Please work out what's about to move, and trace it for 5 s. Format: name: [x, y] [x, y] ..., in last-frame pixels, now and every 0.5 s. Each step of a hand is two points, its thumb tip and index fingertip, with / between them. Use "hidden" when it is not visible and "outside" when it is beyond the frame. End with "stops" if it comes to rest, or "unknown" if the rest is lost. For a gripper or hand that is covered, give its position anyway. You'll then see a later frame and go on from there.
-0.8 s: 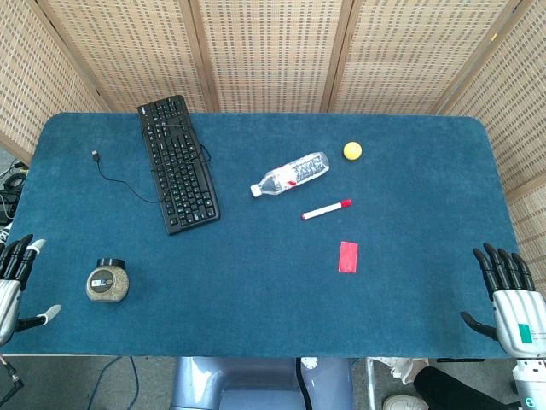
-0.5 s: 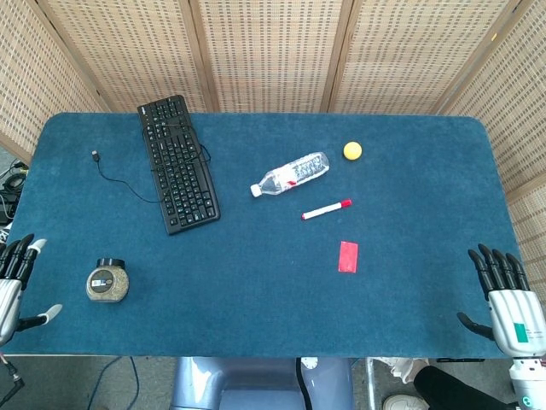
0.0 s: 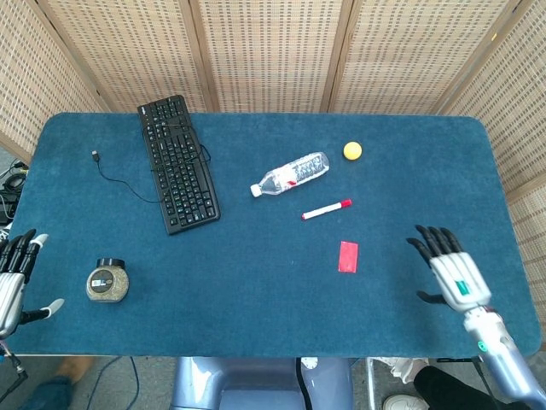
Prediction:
left robot hand: [63, 301]/[47, 235] [66, 299]/[51, 234] [67, 298]/[53, 234] [67, 297]/[53, 233] [67, 297]/[54, 233] [68, 297]/[55, 234] stops
right robot hand: [418, 293]/[407, 239] [379, 275]/[366, 232] [355, 271]/[341, 237] [347, 274]/[334, 243] [346, 274]/[333, 242] [350, 262]/[337, 231] [351, 263]/[338, 231] [350, 271]/[337, 240] [350, 270]/[338, 241] [350, 264]/[340, 240] [347, 252]/[342, 241]

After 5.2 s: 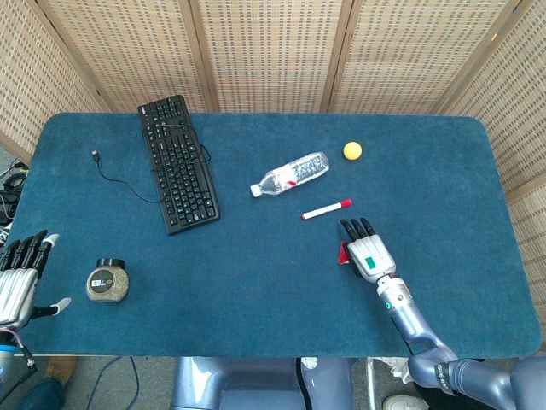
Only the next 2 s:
red tape strip: [346, 253] [345, 253] [344, 242] [334, 220] [291, 265]
right robot hand: [345, 245]/[344, 242] [343, 243]/[344, 241] [342, 225]/[341, 221] [334, 208]/[331, 202] [285, 246]/[283, 242]

